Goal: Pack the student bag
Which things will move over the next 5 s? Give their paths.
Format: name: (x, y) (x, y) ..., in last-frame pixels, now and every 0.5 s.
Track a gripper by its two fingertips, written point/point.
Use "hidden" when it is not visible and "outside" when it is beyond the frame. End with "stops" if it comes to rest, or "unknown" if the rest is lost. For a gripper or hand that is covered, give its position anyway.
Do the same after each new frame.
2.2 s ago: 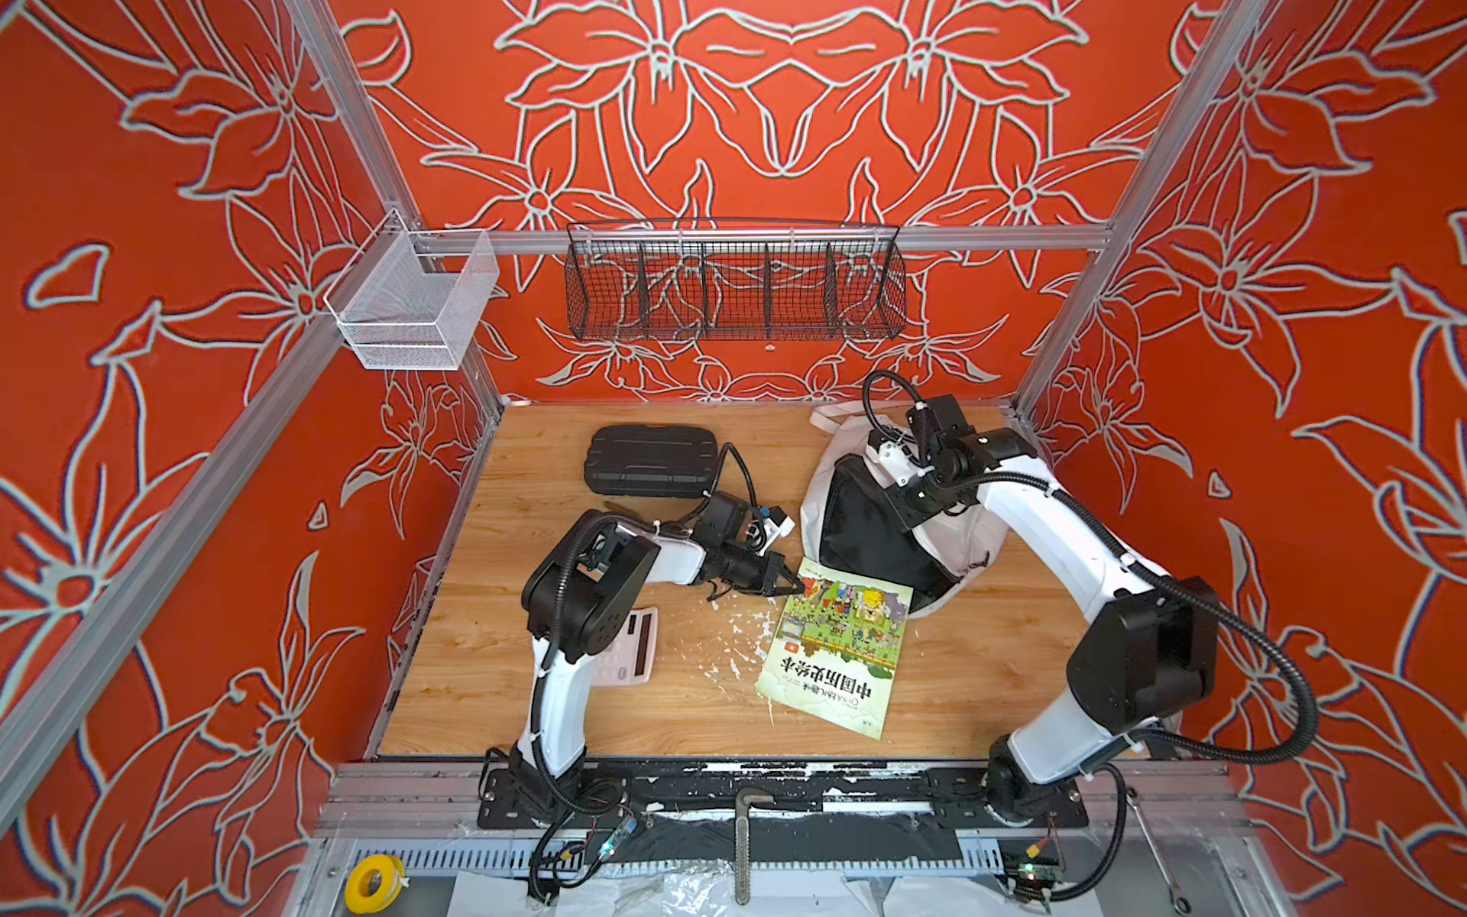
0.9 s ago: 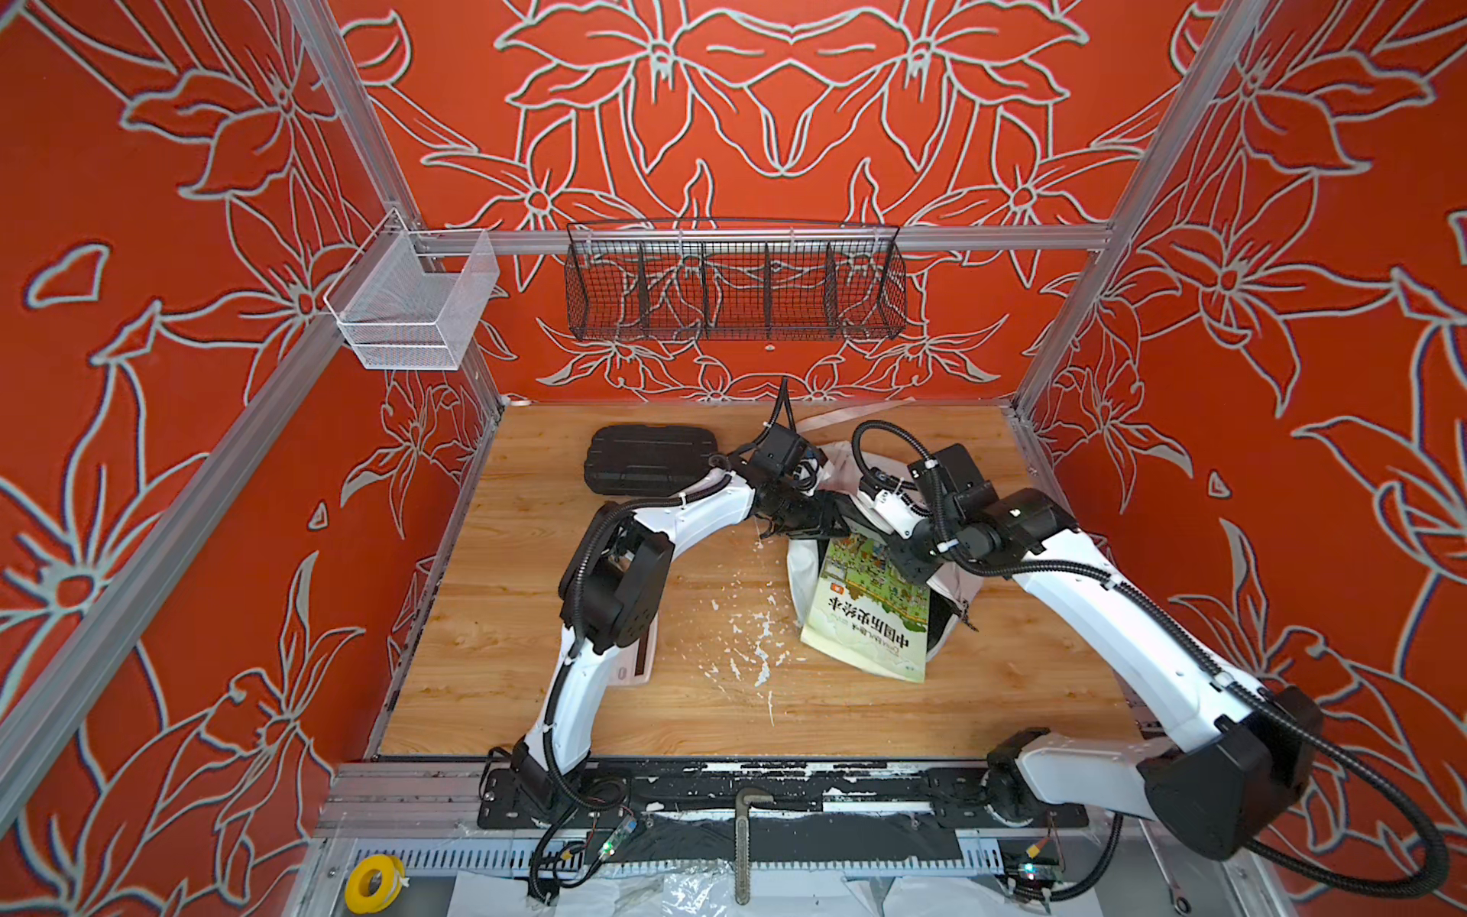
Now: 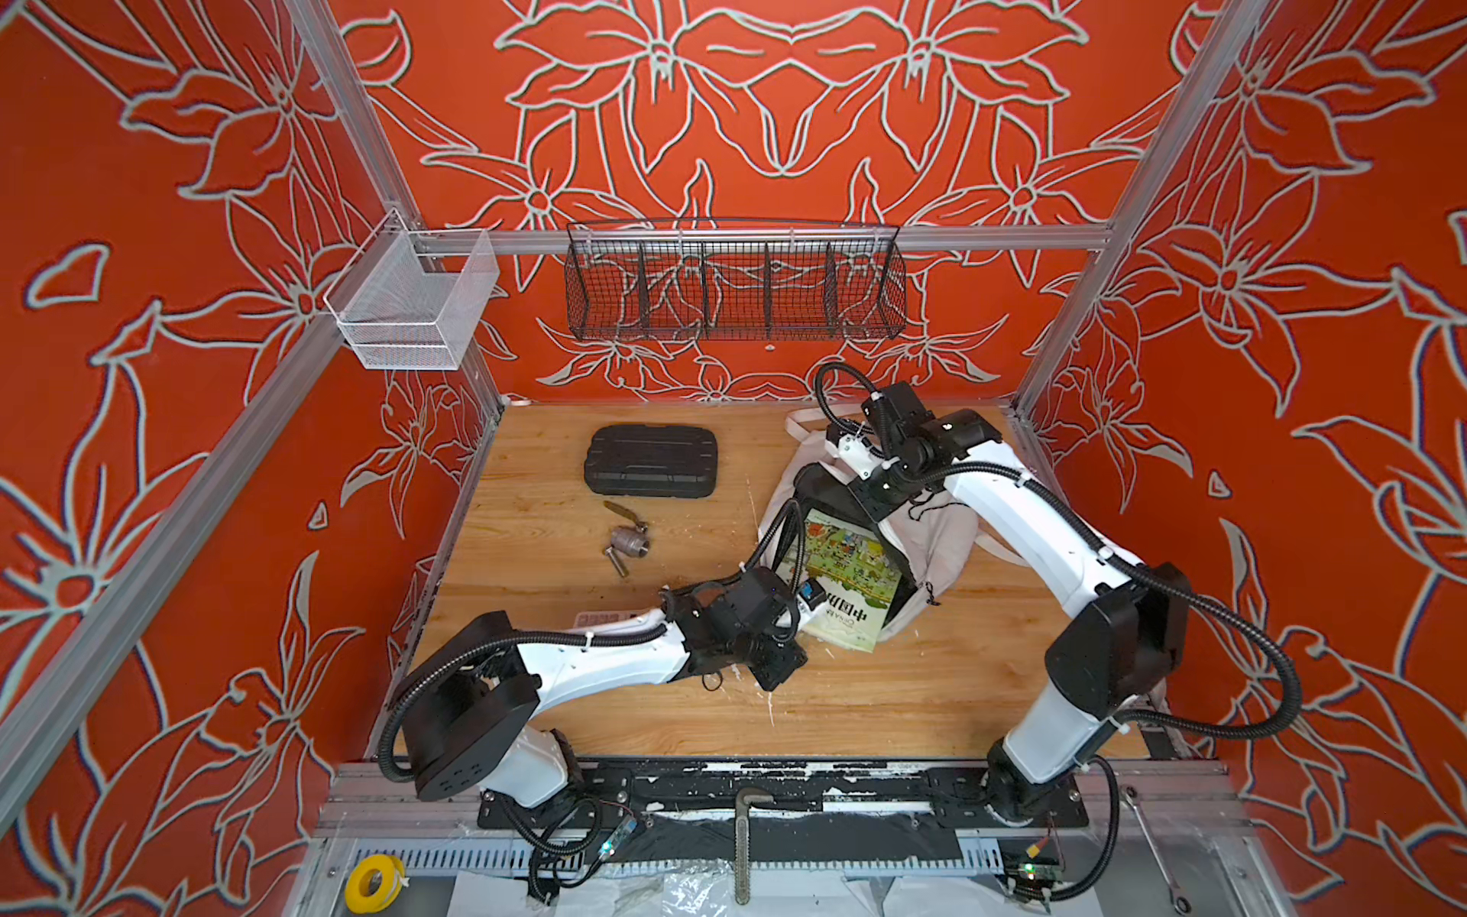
left gripper: (809, 633)/(802, 644) (842, 625)/(835, 636) (865, 617)/(858, 631) (834, 627)/(828, 641) (877, 639)/(868, 650) (887, 633)/(878, 646) (854, 630)/(845, 644) (809, 600)/(801, 618) (775, 538)/(770, 567) (777, 513)/(772, 534) (770, 458)/(770, 475)
right gripper: (862, 500)/(873, 509) (862, 511)/(873, 520) (868, 520)/(879, 529) (867, 518)/(878, 527) (866, 516)/(878, 525) (864, 524)/(875, 533) (842, 524)/(854, 533) (821, 520)/(832, 529) (812, 525)/(823, 534) (799, 510)/(810, 519) (795, 504)/(807, 514)

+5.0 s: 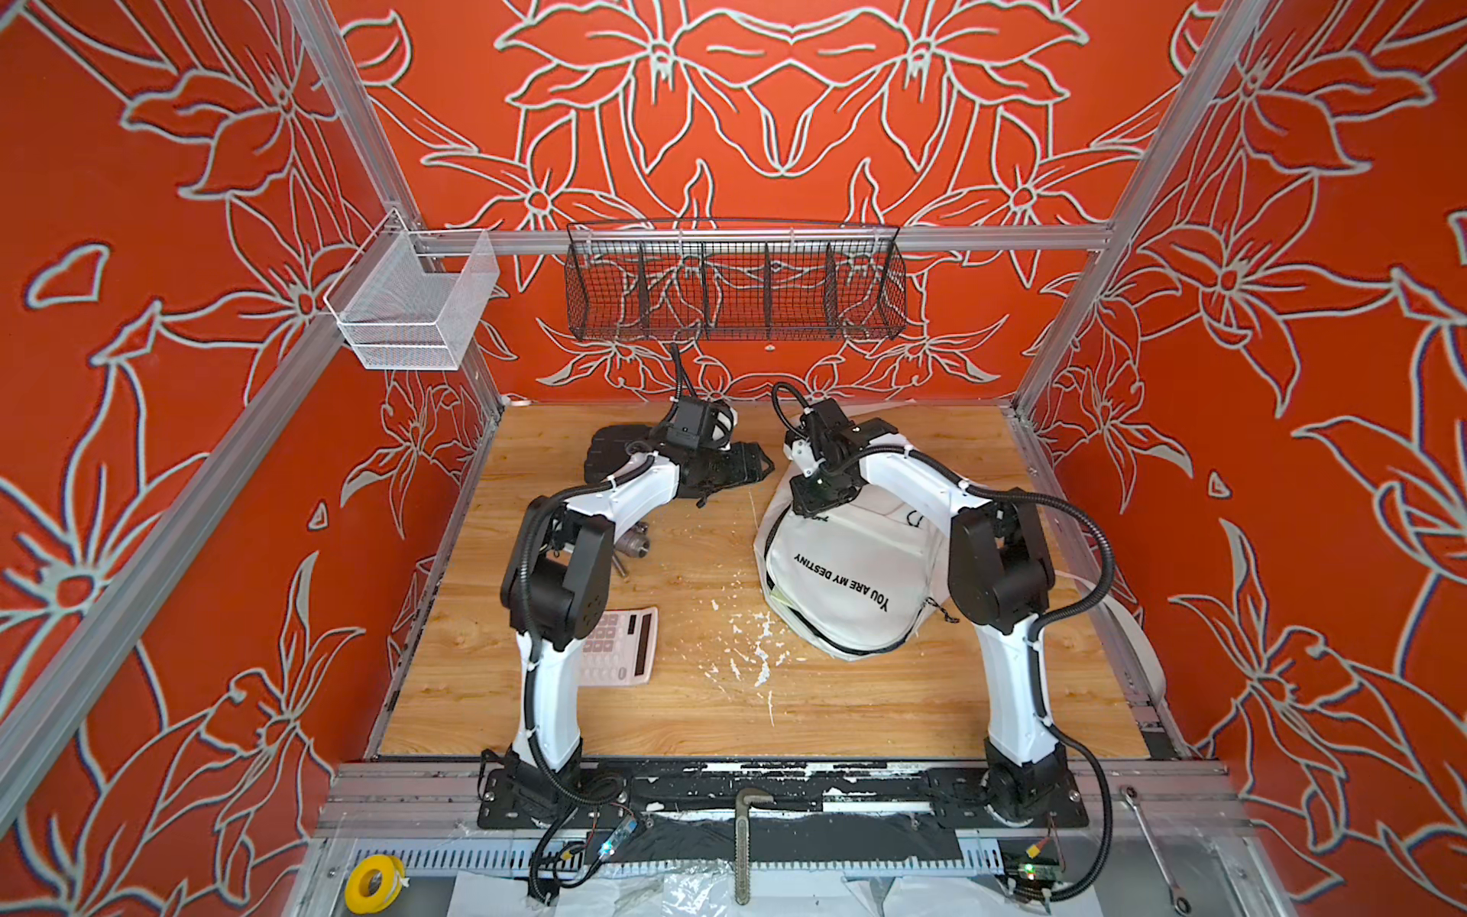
left gripper: (770, 458)/(770, 475) (777, 470)/(770, 486) (782, 484)/(773, 500) (782, 484)/(773, 498) (782, 485)/(773, 498) (782, 478)/(774, 492) (780, 475)/(769, 493) (781, 482)/(761, 509) (807, 511)/(791, 528) (808, 507)/(795, 520) (795, 506)/(782, 522)
right gripper: (795, 504)/(807, 514) (798, 511)/(809, 520) (798, 514)/(809, 523) (792, 521)/(804, 530) (789, 537)/(800, 547) (792, 563)/(804, 574) (808, 568)/(821, 580) (821, 539)/(835, 550) (824, 539)/(838, 551) (831, 554)/(845, 565) (829, 569)/(842, 580)

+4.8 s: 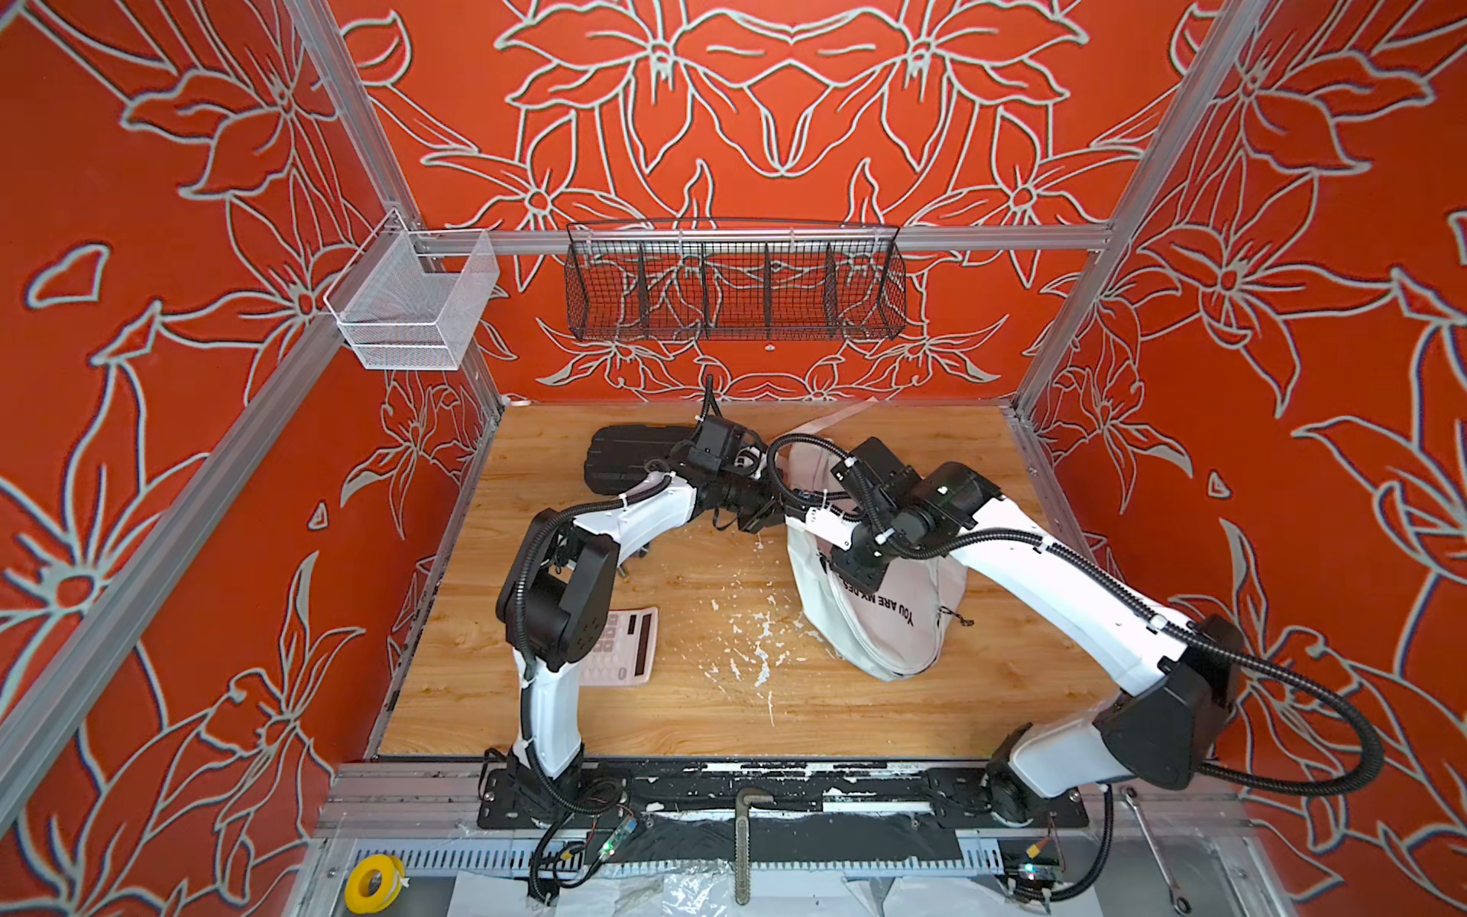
left gripper: (800, 500)/(789, 516) (787, 515)/(772, 532) (773, 530)/(756, 548) (771, 538)/(758, 553) (788, 530)/(774, 543) (798, 525)/(782, 536) (798, 527)/(782, 539) (800, 529)/(782, 543) (789, 550)/(774, 562) (790, 555)/(774, 568) (806, 556)/(792, 567)
right gripper: (837, 573)/(850, 585) (817, 563)/(830, 574) (797, 552)/(810, 564) (782, 549)/(795, 561) (809, 565)/(822, 578) (820, 589)/(833, 602) (815, 598)/(827, 609) (818, 596)/(829, 608) (818, 603)/(830, 613) (829, 585)/(841, 596) (843, 583)/(854, 595)

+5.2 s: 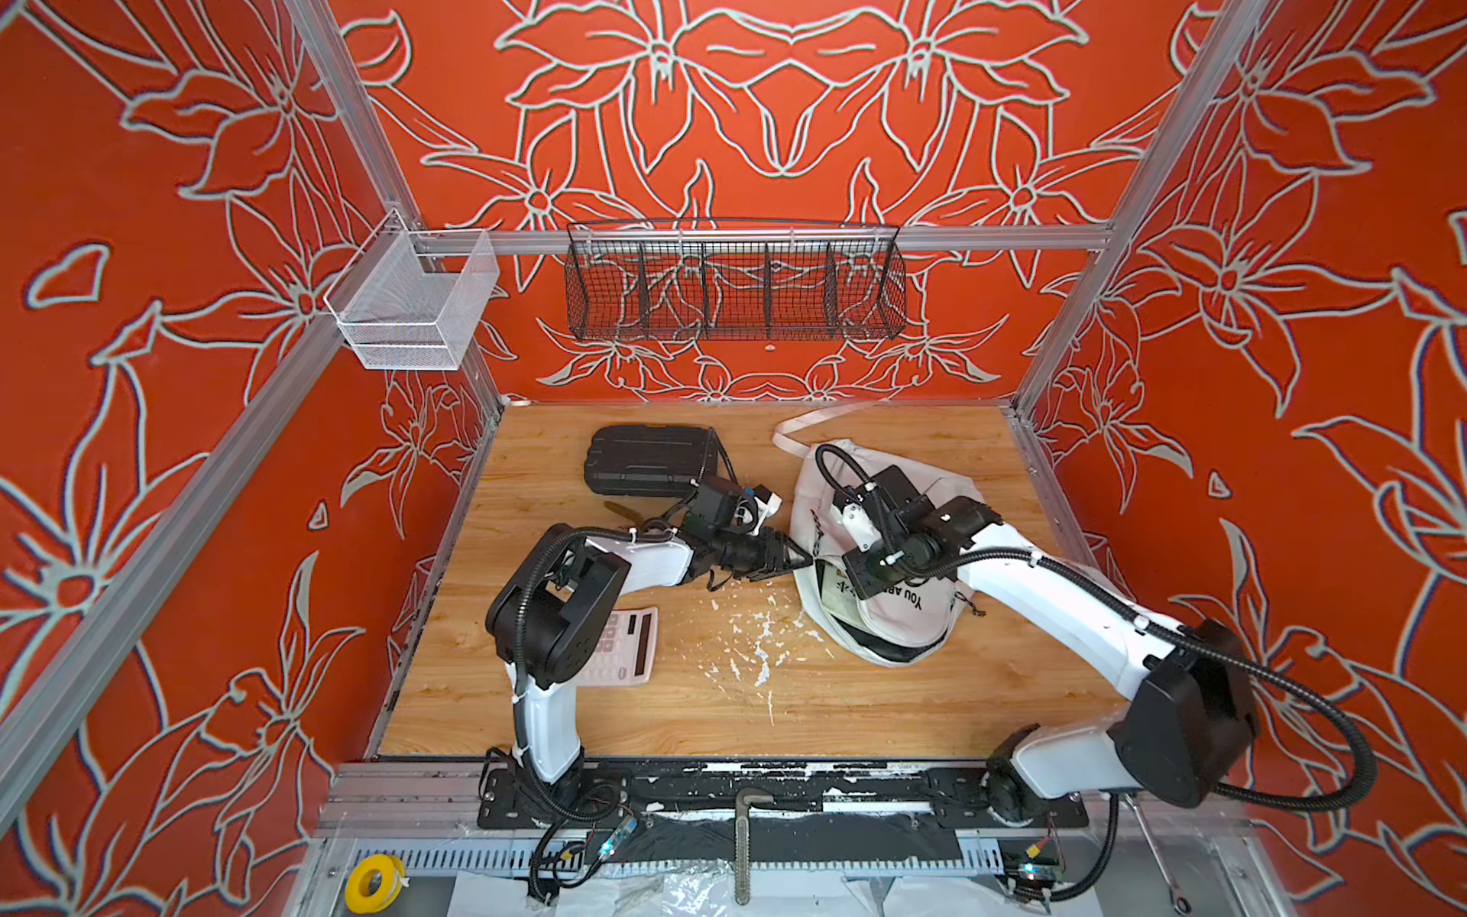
pale pink backpack: (885, 548) (902, 536) (908, 530) (908, 530) (907, 530) (906, 530) (908, 535) (902, 535) (870, 527) (841, 509) (840, 512)
left gripper: (814, 557)/(800, 566) (815, 550)/(800, 559) (824, 525)/(808, 534) (819, 515)/(802, 527) (814, 504)/(793, 516) (818, 503)/(798, 515) (836, 505)/(818, 518) (835, 535)/(822, 543) (806, 527)/(792, 532) (782, 507)/(769, 514) (790, 504)/(767, 515)
right gripper: (848, 585)/(860, 596) (862, 597)/(873, 608) (852, 588)/(863, 599) (827, 553)/(839, 562) (825, 553)/(836, 562) (826, 552)/(837, 561) (838, 575)/(849, 587) (844, 571)/(855, 587) (857, 575)/(866, 589) (864, 568)/(873, 579) (846, 544)/(855, 559)

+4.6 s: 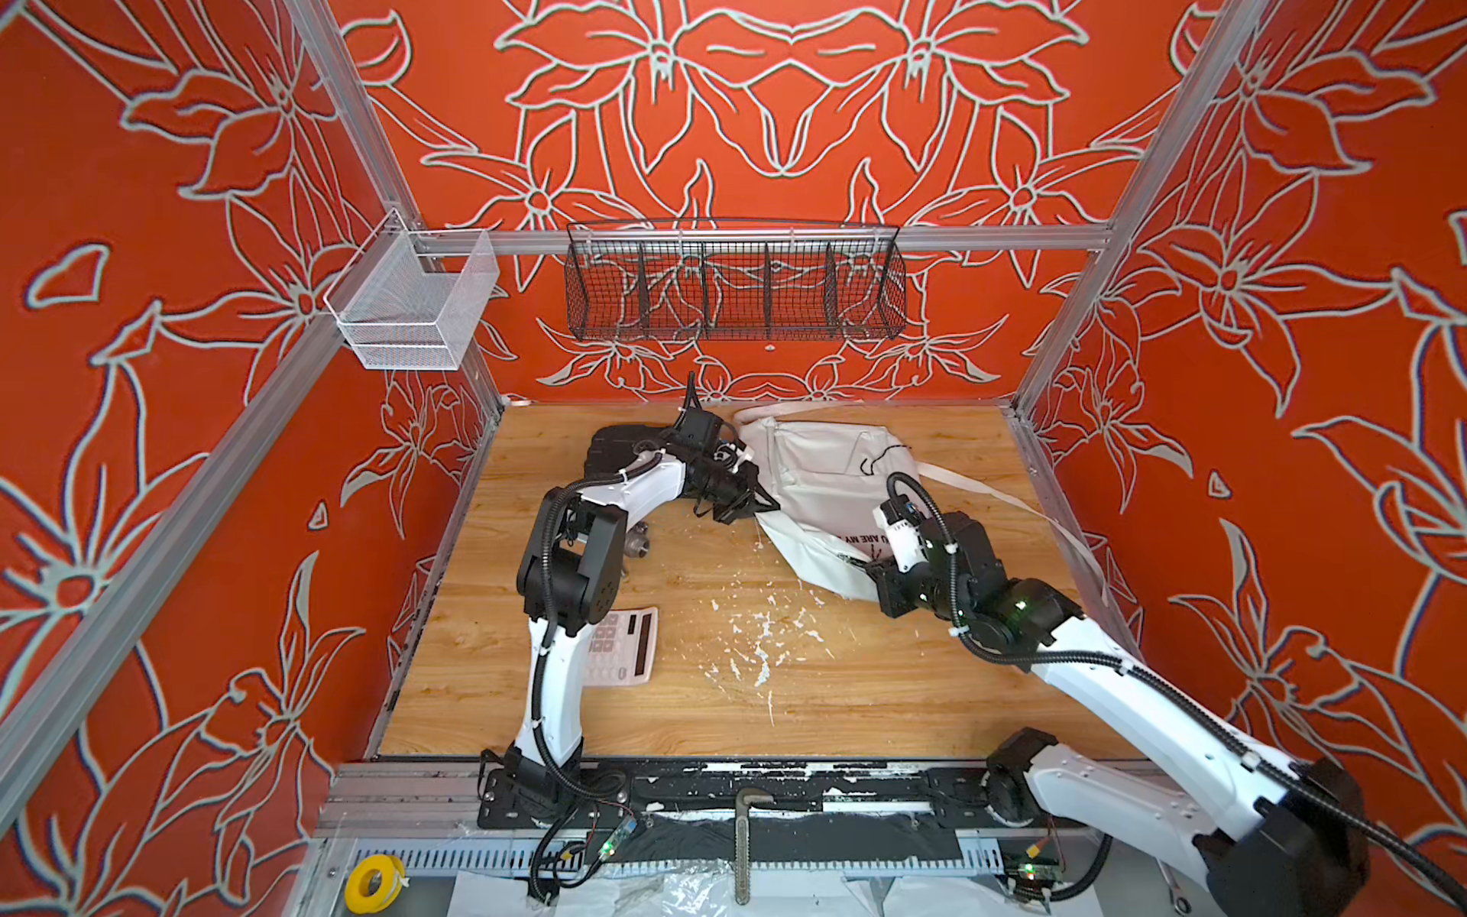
pale pink backpack: (837, 507) (841, 513) (828, 514) (825, 511) (824, 511) (812, 512) (795, 514) stops
left gripper: (779, 504)/(766, 511) (792, 504)/(768, 516) (793, 536)/(772, 550) (797, 554)/(781, 565) (787, 556)/(772, 568) (762, 559)/(749, 569) (729, 561)/(715, 570) (715, 558)/(701, 567) (734, 562)/(718, 579) (798, 570)/(780, 597) (838, 573)/(827, 589)
right gripper: (864, 566)/(873, 578) (843, 540)/(852, 556) (818, 549)/(827, 563) (807, 550)/(817, 564) (810, 564)/(819, 576) (832, 574)/(840, 586) (867, 580)/(874, 591) (881, 580)/(889, 591) (867, 574)/(877, 586) (847, 557)/(857, 572) (849, 546)/(857, 562)

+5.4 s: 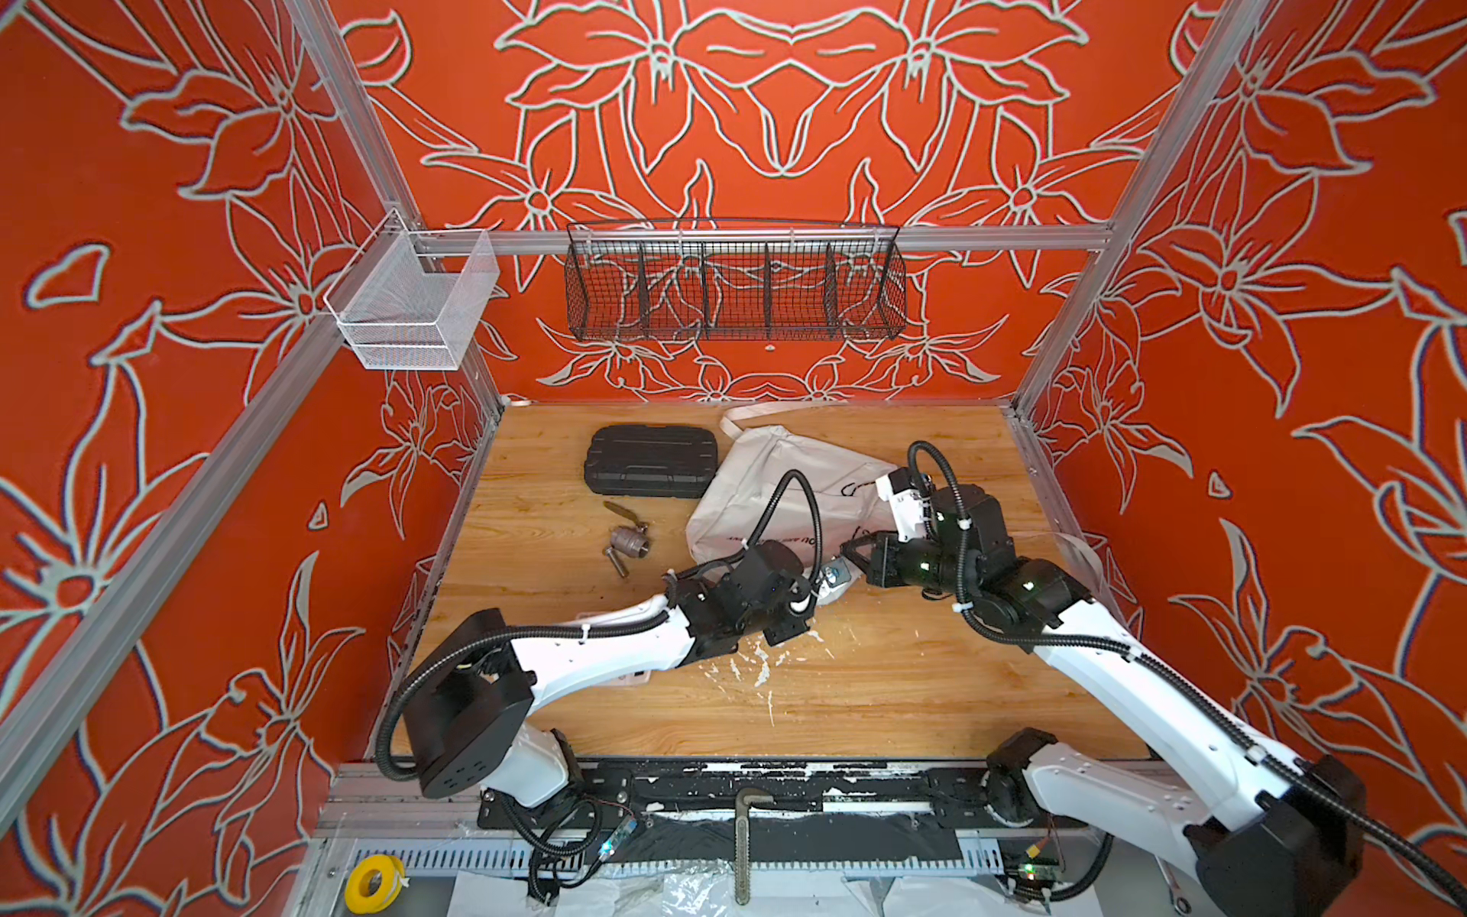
pale pink backpack: (793, 518) (843, 502) (869, 506) (861, 538) (869, 567) (880, 583) (905, 609) (916, 620) (879, 576) (863, 568) (862, 571)
left gripper: (834, 573)/(823, 589) (803, 493)/(793, 510) (788, 455)/(779, 473) (797, 475)/(787, 493) (805, 478)/(794, 495) (816, 506)/(802, 525) (825, 540)/(811, 557) (825, 568)/(811, 584) (798, 577)/(784, 595) (800, 599)/(786, 615) (816, 626)/(802, 642)
right gripper: (841, 548)/(853, 562) (841, 450)/(854, 466) (837, 406)/(849, 420) (829, 438)/(838, 449) (835, 459)/(845, 468) (841, 479)/(850, 491) (849, 515)/(858, 526) (863, 554)/(873, 567) (897, 598)/(908, 614) (900, 598)/(910, 614) (889, 578)/(899, 596)

